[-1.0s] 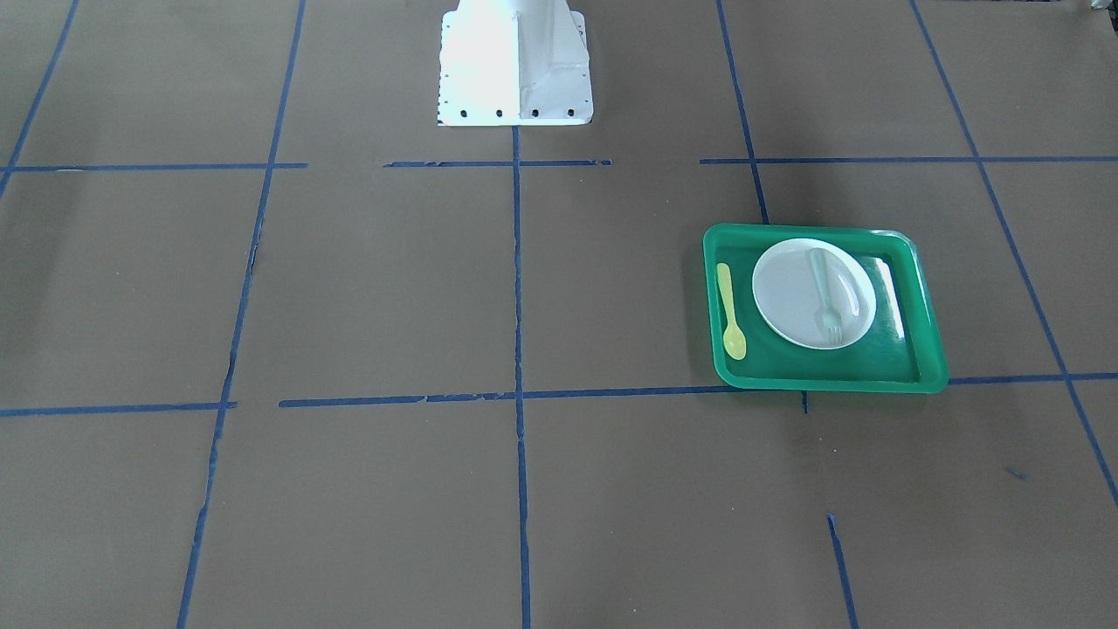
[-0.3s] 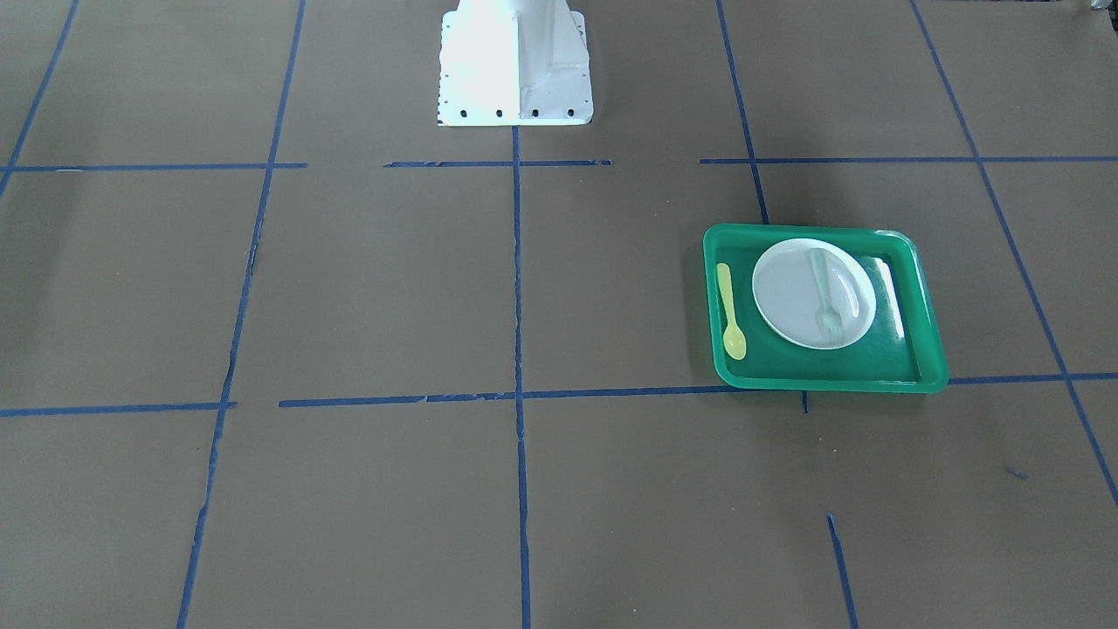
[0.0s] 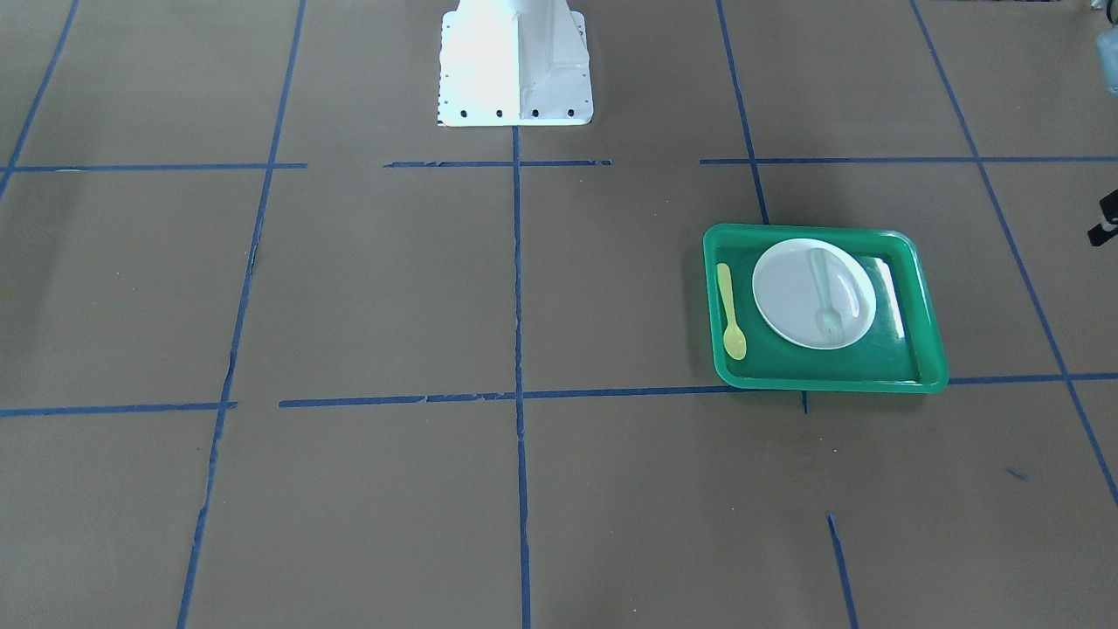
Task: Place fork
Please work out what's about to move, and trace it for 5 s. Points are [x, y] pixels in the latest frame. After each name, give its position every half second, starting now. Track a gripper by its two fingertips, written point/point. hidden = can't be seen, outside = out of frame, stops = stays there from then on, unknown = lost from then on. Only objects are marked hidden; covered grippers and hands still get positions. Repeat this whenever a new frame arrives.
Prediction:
pale translucent plastic fork: [825, 294] [825, 294] [825, 294] [825, 294] [825, 294] [825, 294] [825, 294] [833, 295] [848, 298] [864, 300] [878, 305]
robot's left gripper: outside/[1092, 242] [1022, 272]/[953, 263] [915, 294]/[855, 287] [866, 301]/[809, 297] [854, 317]/[803, 313] [849, 320]/[807, 317] [842, 320]/[811, 318] [834, 320]/[818, 319] [835, 314]/[818, 312] [867, 318]/[849, 316] [908, 319]/[890, 317]

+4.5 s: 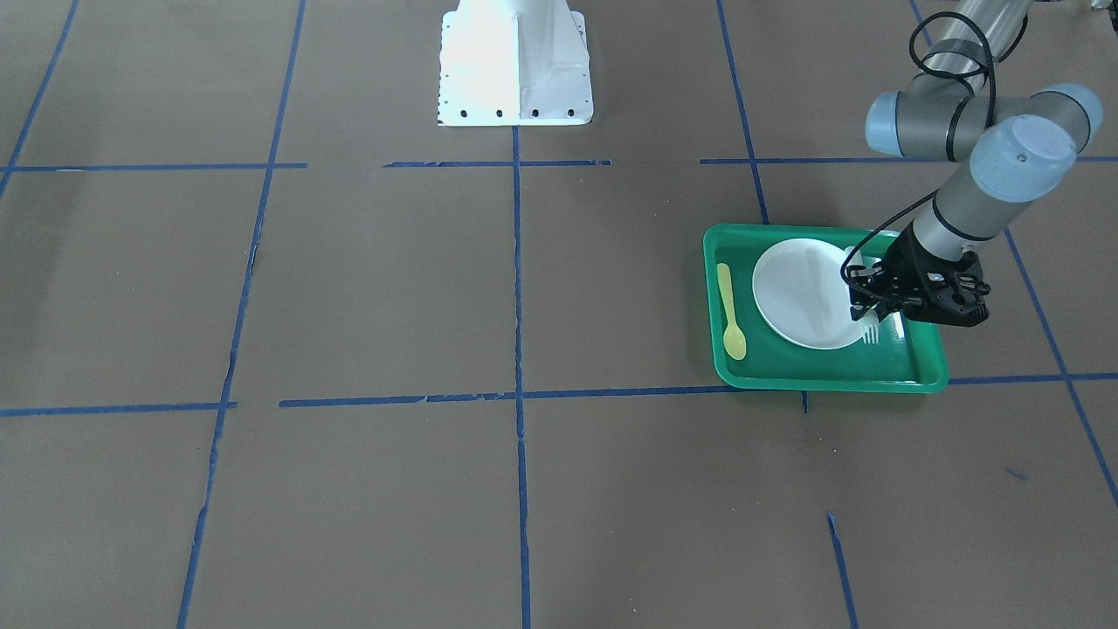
pale translucent plastic fork: [865, 301] [878, 305] [892, 309] stops
robot's left gripper: [868, 318]/[851, 316] [909, 319]/[891, 318] [916, 320]/[892, 317] [987, 329]/[922, 320] outside/[1050, 299] outside outside outside stops

